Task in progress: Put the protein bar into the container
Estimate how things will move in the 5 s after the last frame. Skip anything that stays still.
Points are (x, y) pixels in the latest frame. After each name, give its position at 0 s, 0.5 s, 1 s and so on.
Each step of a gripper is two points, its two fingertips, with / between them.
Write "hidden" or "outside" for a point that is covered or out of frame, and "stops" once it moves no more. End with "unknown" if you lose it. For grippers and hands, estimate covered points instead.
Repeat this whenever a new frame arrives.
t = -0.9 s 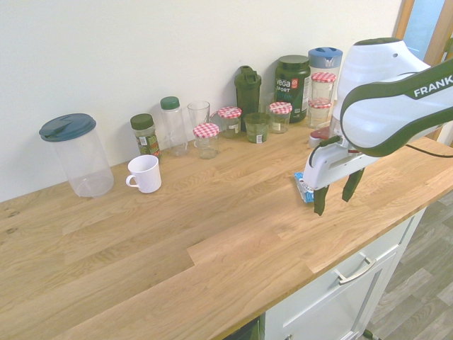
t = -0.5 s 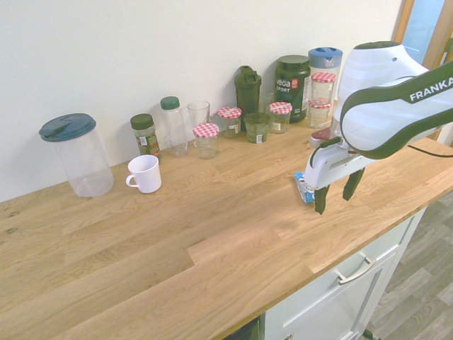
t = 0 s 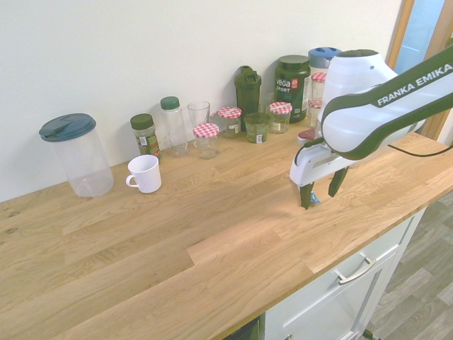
blue and silver protein bar: (306, 188) (306, 188) (306, 188) (306, 188) (306, 188) (308, 187) (323, 157) (343, 128) (359, 119) (364, 125) (363, 131)
Franka gripper: (306, 208)/(332, 196) (294, 199)/(320, 188) (293, 196)/(318, 186) (296, 195)/(317, 187) (298, 192)/(312, 188) (301, 189)/(310, 185) (317, 159)/(326, 156) (337, 131)/(346, 128) (353, 121)/(361, 119) (359, 127)/(367, 125) (358, 133)/(366, 131)

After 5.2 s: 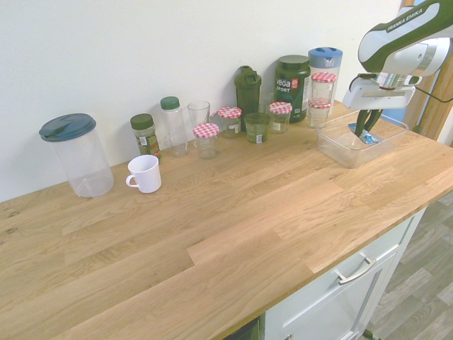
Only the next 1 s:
blue and silver protein bar: (362, 134) (360, 139) (356, 145)
Franka gripper: (357, 136)/(365, 134) (356, 141)/(364, 139) (351, 143)/(363, 142)

